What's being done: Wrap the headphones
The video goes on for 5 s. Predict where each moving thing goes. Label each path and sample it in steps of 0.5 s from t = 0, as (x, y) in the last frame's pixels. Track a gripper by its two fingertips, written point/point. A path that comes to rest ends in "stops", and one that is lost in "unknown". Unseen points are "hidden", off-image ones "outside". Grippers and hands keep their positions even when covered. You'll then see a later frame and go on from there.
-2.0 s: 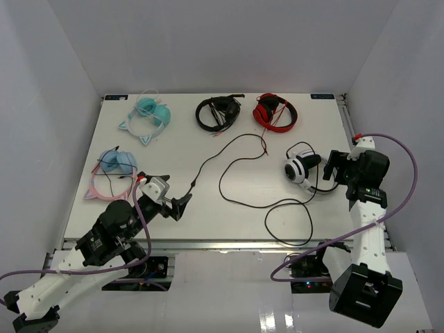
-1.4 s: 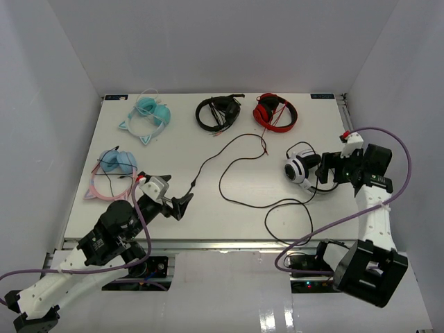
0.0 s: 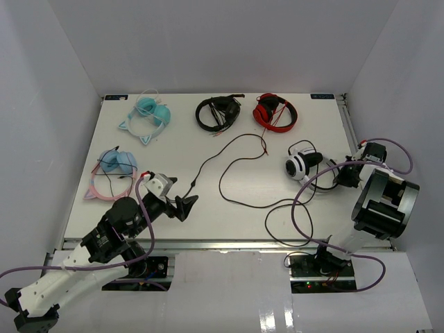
white and black wired headphones: (311, 171) (296, 163) (283, 131) (271, 128) (266, 127) (276, 119) (285, 115) (283, 139) (284, 177) (275, 182) (268, 171)
robot's left gripper: (178, 178)/(198, 195) (207, 193)/(220, 213) (224, 202)/(232, 224) (238, 188)/(246, 211) (274, 182)/(280, 203) (284, 205)/(284, 205) (280, 211)/(280, 211) (258, 191)/(258, 191) (252, 187)/(252, 187) (249, 185)/(249, 185) (253, 169)/(253, 169)
robot's right gripper: (334, 181)/(335, 181) (321, 159)/(322, 159) (312, 115)/(313, 115) (295, 115)/(296, 115) (291, 113)/(292, 113) (302, 107)/(303, 107) (312, 105)/(313, 105) (305, 116)/(306, 116) (297, 156)/(297, 155) (288, 150)/(289, 149) (288, 140)/(289, 139)

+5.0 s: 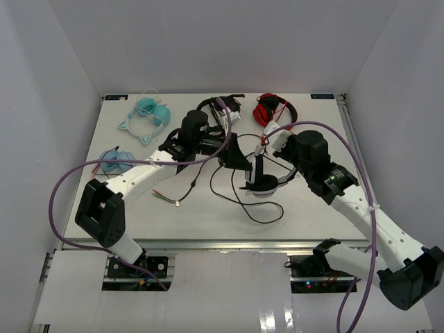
white and black wired headphones: (268, 171) (266, 162) (265, 138) (264, 131) (264, 129) (266, 128) (274, 124) (279, 121) (279, 120) (293, 120) (298, 148)
robot's left gripper: (253, 168)/(253, 169) (264, 165)/(265, 165) (268, 191)/(270, 194) (234, 190)/(242, 209) (249, 182)/(259, 199) (252, 182)/(261, 200) (257, 199)/(257, 199) (279, 225)/(279, 225) (267, 232)/(267, 232) (255, 226)/(255, 226) (220, 197)/(220, 197)
robot's right gripper: (288, 140)/(289, 139) (288, 142)/(289, 141) (291, 124)/(293, 124) (291, 126)/(292, 126) (290, 126)/(291, 126) (291, 125)/(291, 125) (297, 123)/(298, 123) (305, 123)/(306, 123) (305, 119)/(306, 120) (315, 113)/(316, 113) (319, 120)/(319, 119)

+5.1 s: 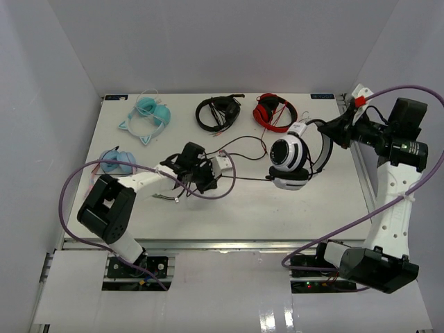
white and black wired headphones: (298, 155) (278, 192) (269, 163) (263, 140) (271, 118) (282, 123) (285, 152) (286, 178) (279, 155) (265, 122) (267, 134)
robot's left gripper: (217, 187)/(217, 187) (237, 156)/(237, 156) (251, 159)/(251, 159) (274, 186)/(276, 189) (263, 213)/(266, 219) (256, 197)/(259, 204) (233, 173)/(233, 173) (239, 153)/(239, 153) (260, 180)/(260, 180) (280, 192)/(284, 197) (263, 191)/(270, 204)
robot's right gripper: (318, 127)/(318, 126) (289, 162)/(290, 161) (289, 141)/(290, 141) (293, 125)/(295, 124) (295, 117)/(296, 117) (302, 112)/(302, 112) (311, 128)/(312, 127) (307, 151)/(308, 150) (301, 128)/(302, 127) (305, 111)/(306, 111) (291, 120)/(292, 120)

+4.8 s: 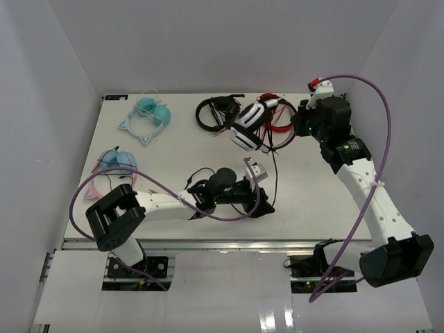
white and black wired headphones: (262, 126) (273, 148) (276, 158) (279, 164) (291, 167) (287, 170) (278, 155) (270, 127) (267, 125) (266, 132) (270, 155)
robot's left gripper: (268, 197)/(275, 209) (248, 197)/(255, 210) (250, 184)/(253, 194) (246, 190)/(246, 190) (225, 160)/(225, 160) (234, 130)/(234, 130) (262, 166)/(262, 166) (283, 169)/(290, 178) (249, 192)/(259, 212) (245, 189)/(254, 208) (254, 193)/(254, 193)
robot's right gripper: (293, 118)/(294, 118) (293, 118)/(294, 118) (291, 125)/(291, 124) (294, 126)/(295, 125) (310, 139)/(311, 139) (313, 148)/(313, 147) (306, 127)/(307, 127) (294, 123)/(295, 123) (296, 117)/(297, 117) (287, 123)/(288, 122) (289, 124)/(290, 123)

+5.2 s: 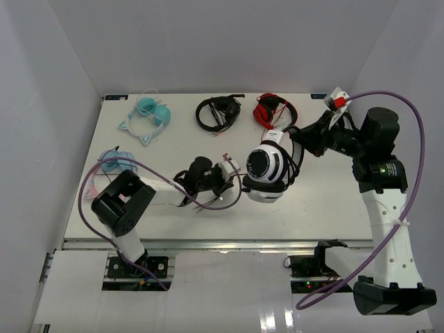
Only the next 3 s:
white and black wired headphones: (272, 166) (276, 172) (267, 169) (244, 161) (225, 164) (223, 167) (222, 169)
robot's left gripper: (233, 184)/(233, 184) (229, 157)/(229, 157) (247, 172)/(247, 172) (245, 173)/(248, 173) (231, 188)/(241, 188) (210, 206)/(225, 211) (193, 178)/(210, 194)
robot's right gripper: (291, 133)/(291, 132) (305, 148)/(306, 147) (289, 143)/(290, 142) (258, 146)/(259, 146) (243, 155)/(247, 154) (231, 153)/(250, 146) (277, 152)/(301, 143)

